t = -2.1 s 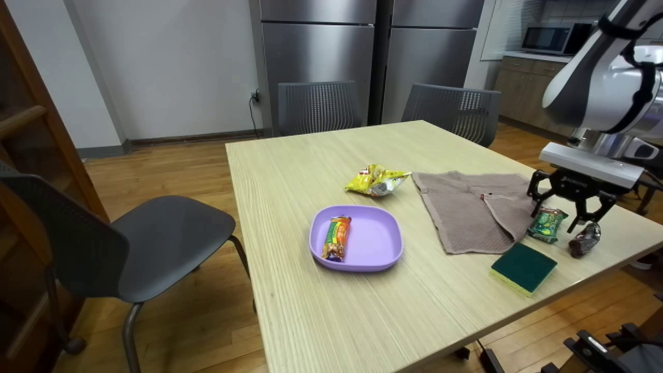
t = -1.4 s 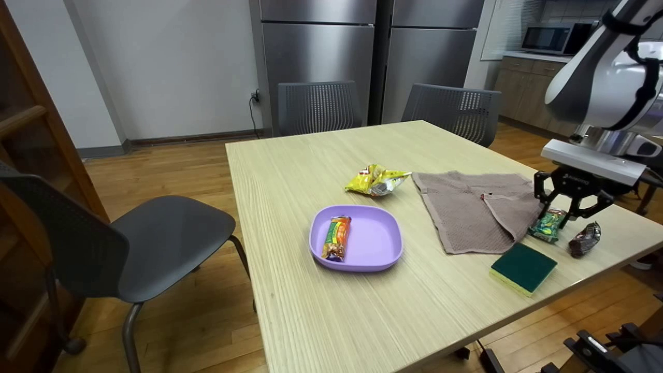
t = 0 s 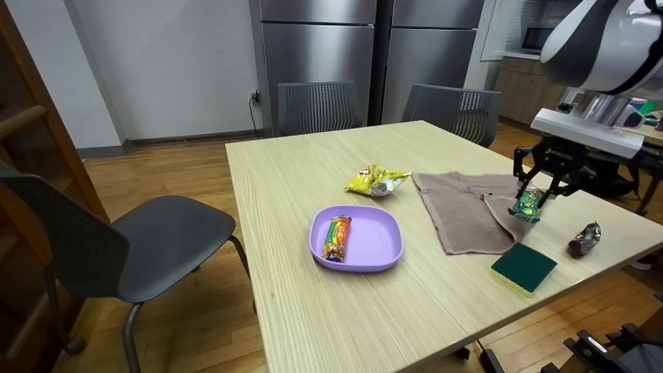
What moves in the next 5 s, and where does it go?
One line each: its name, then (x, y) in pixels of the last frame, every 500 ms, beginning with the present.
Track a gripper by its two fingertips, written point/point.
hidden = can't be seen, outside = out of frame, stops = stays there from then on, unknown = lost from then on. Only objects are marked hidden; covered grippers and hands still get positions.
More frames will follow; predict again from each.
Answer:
green snack bar: (528, 204) (499, 209) (470, 213) (443, 217) (421, 214) (392, 220) (374, 226) (363, 231) (360, 236) stops
gripper: (538, 205)/(520, 198) (509, 207)/(490, 201) (477, 211)/(458, 205) (451, 216)/(432, 211) (427, 214)/(408, 209) (400, 218)/(382, 215) (381, 225)/(364, 222) (371, 231)/(354, 227) (368, 235)/(351, 231) (374, 233)/(347, 228) (386, 223)/(344, 214)

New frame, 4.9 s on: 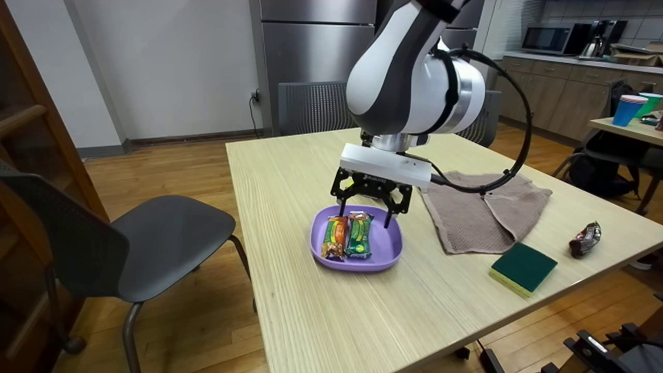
gripper: (384, 225)/(343, 216) (410, 211)/(368, 200) (453, 200)/(411, 186) (496, 191)/(454, 175) (539, 190)/(495, 171) (571, 198)/(525, 178) (598, 208)/(548, 187) (621, 220)/(568, 196) (632, 229)/(578, 204) (635, 245)/(580, 220) (629, 247)/(575, 224)

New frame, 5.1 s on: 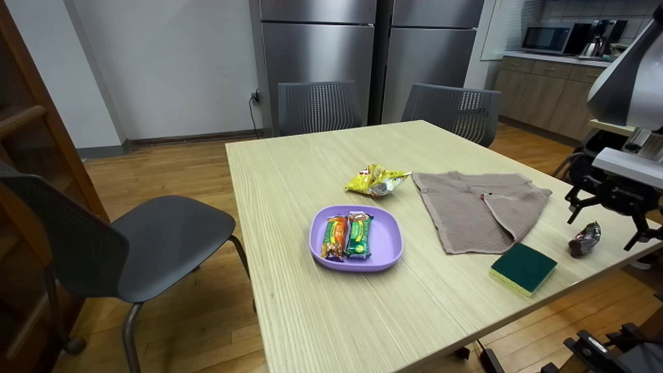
dark brown snack bar: (584, 240) (584, 240) (584, 240) (581, 240) (580, 238) (571, 231) (551, 211) (525, 204) (499, 199) (469, 210) (438, 220)
gripper: (626, 247)/(573, 224) (620, 247)/(568, 225) (606, 248)/(569, 232) (588, 243)/(580, 240) (587, 243)/(581, 240) (578, 236)/(572, 233) (556, 214)/(550, 211) (531, 202)/(525, 200) (502, 200)/(497, 198) (467, 205)/(462, 203) (437, 215)/(432, 214)

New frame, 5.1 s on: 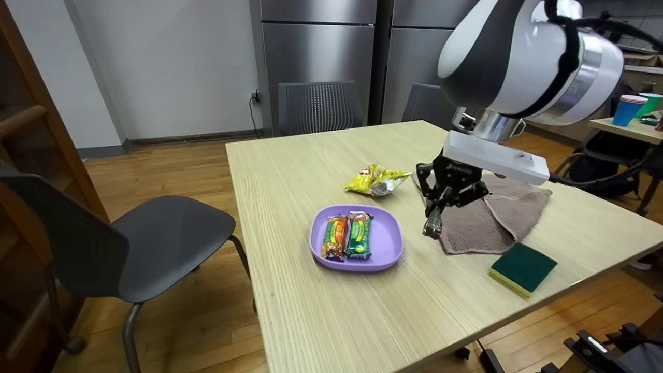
dark brown snack bar: (434, 222) (413, 227) (391, 230) (387, 226) (388, 232) (388, 235) stops
gripper: (434, 217)/(428, 215) (413, 222)/(407, 221) (390, 224)/(384, 223) (388, 219)/(383, 218) (390, 227)/(385, 226) (389, 231)/(384, 230) (397, 232)/(379, 229) (412, 220)/(372, 213) (434, 204)/(392, 194) (464, 191)/(423, 180) (495, 182)/(452, 169)

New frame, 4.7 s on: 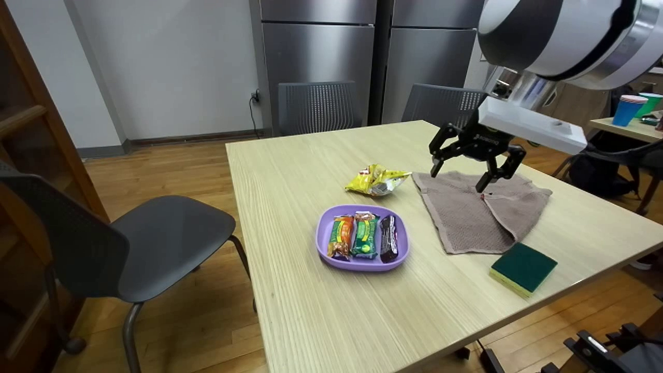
gripper: (476, 188)/(434, 176) (505, 181)/(463, 168) (513, 183)/(471, 170) (512, 183)/(471, 170) (512, 182)/(471, 169) (510, 178)/(470, 165) (504, 176)/(466, 165) (511, 182)/(473, 172) (518, 191)/(479, 184) (519, 195)/(478, 189) (508, 195)/(469, 189)

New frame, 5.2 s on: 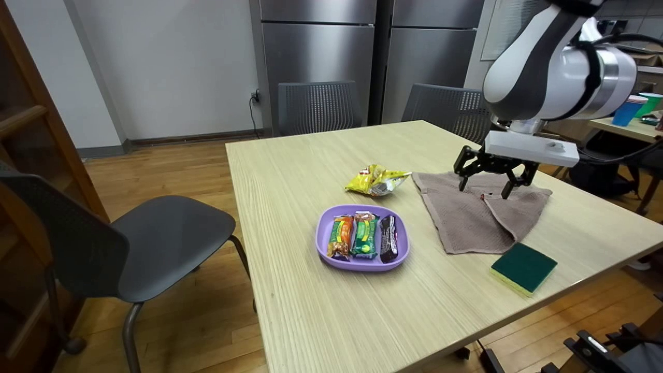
gripper: (502, 196)/(463, 190) (482, 198)/(444, 193) (471, 199)/(434, 195) (467, 201)/(430, 198) (467, 201)/(431, 198) (467, 201)/(431, 198) (467, 201)/(431, 198) (468, 202)/(431, 199) (468, 204)/(432, 201) (465, 202)/(429, 201) (461, 204)/(425, 203)

